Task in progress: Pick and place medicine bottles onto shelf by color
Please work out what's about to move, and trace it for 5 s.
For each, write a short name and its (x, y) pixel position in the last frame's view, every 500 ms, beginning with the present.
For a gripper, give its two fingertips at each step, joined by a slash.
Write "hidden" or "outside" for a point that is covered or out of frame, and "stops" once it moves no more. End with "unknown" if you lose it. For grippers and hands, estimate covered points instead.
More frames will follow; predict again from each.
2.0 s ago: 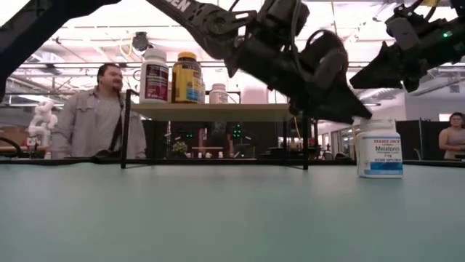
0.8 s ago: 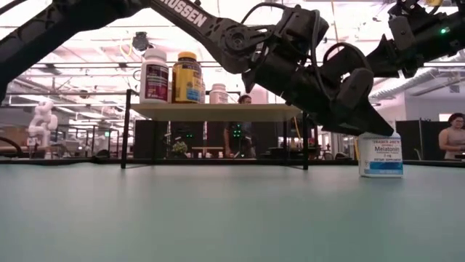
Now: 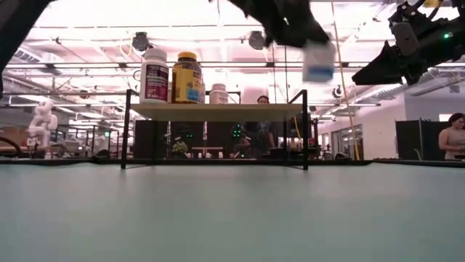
white melatonin bottle with blue label: (319, 59) (250, 88) (231, 81) (223, 86) (224, 92) stops
amber bottle with yellow label and cap: (187, 79) (187, 79) (187, 79) (181, 79) (177, 79) (177, 79) (177, 79) (177, 79) (182, 79) (188, 79) (189, 79)
robot's left gripper: (323, 53)/(330, 47) (255, 79)/(261, 78) (232, 62)/(238, 60) (228, 80)/(234, 79) (227, 85)/(234, 84) (227, 81)/(235, 80) (200, 41)/(205, 38) (130, 59)/(132, 61) (139, 60)/(142, 64) (144, 80)/(146, 84) (151, 60)/(155, 63)
robot's right gripper: (354, 75)/(356, 78) (354, 76)/(356, 79) (353, 74)/(356, 77) (353, 74)/(356, 77) (353, 73)/(355, 76) (353, 73)/(355, 76) (353, 74)/(355, 77) (352, 76)/(355, 79) (350, 71)/(352, 74) (350, 71)/(353, 74) (341, 65)/(343, 70)

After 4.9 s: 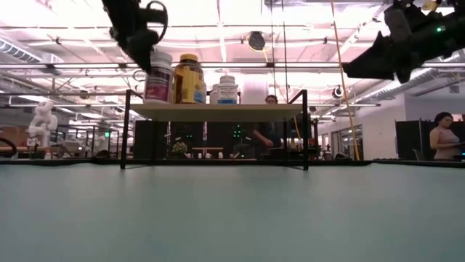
robot's left gripper: (147, 70)/(151, 73) (181, 24)/(187, 24) (199, 32)/(204, 27) (184, 70)/(188, 68) (184, 72)/(189, 70) (185, 73)/(190, 71) (183, 76)/(188, 74) (185, 72)/(190, 70) (181, 78)/(185, 77) (186, 68)/(190, 66) (186, 66)/(190, 66)
robot's right gripper: (346, 68)/(349, 72) (311, 26)/(311, 36) (249, 47)/(253, 50) (247, 86)/(247, 86) (243, 102)/(243, 102) (241, 101)/(241, 101) (237, 95)/(237, 95) (238, 93)/(238, 93) (236, 86)/(236, 86) (233, 89)/(233, 89) (230, 81)/(230, 81)

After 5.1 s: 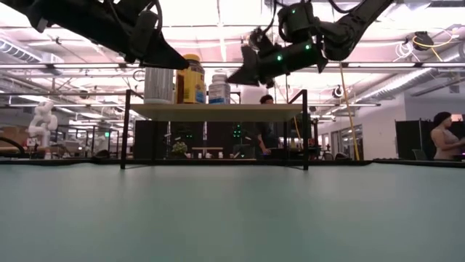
robot's left gripper: (186, 67)/(191, 66) (189, 64)/(193, 63) (190, 67)/(195, 65) (191, 66)/(196, 64) (190, 67)/(195, 66) (188, 74)/(193, 72) (187, 75)/(192, 73) (208, 65)/(212, 59) (241, 95)/(247, 94) (358, 61)/(377, 57) outside
robot's right gripper: (229, 82)/(229, 82) (229, 83)/(229, 83) (226, 84)/(226, 84) (212, 78)/(212, 78) (214, 92)/(214, 92) (221, 97)/(221, 97) (225, 73)/(225, 73) (281, 54)/(281, 54) (350, 52)/(348, 55) (392, 97)/(389, 100) (385, 120)/(386, 119)

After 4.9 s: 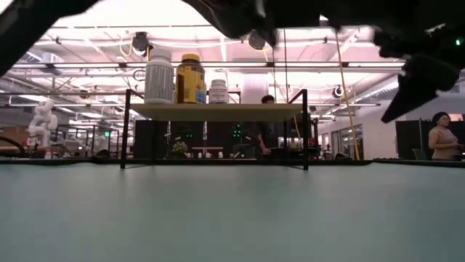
robot's left gripper: outside outside outside outside outside outside outside outside (463, 152)/outside (460, 152)/outside (459, 153)/outside
robot's right gripper: (383, 115)/(383, 114) (387, 130)/(390, 131) (367, 112)/(370, 114) (360, 89)/(359, 95) outside outside outside outside outside outside outside

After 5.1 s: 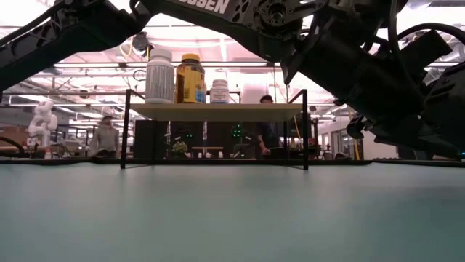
small white bottle with red label: hidden hidden hidden hidden hidden hidden (336, 51) (259, 66) (259, 82) (260, 84) (262, 87)
robot's left gripper: (459, 153)/outside (458, 154)/outside (458, 154)/outside (455, 157)/outside (381, 135)/(400, 140) (335, 125)/(342, 126) (296, 123)/(297, 123) (283, 134)/(283, 134) stops
robot's right gripper: outside outside outside outside outside outside (341, 43)/(339, 50) (265, 62)/(261, 62) (261, 82)/(256, 81) (266, 82)/(260, 82) (266, 84)/(260, 83)

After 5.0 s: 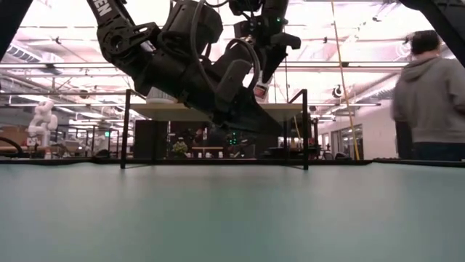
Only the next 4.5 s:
robot's right gripper: (266, 84)/(260, 83) (263, 84)/(255, 82) (265, 54)/(265, 56) (271, 55)/(275, 57) (271, 14)/(271, 23) (274, 44)/(279, 49) (262, 64)/(270, 68) (254, 81)/(263, 85) (256, 80)/(260, 83) (236, 67)/(238, 70)

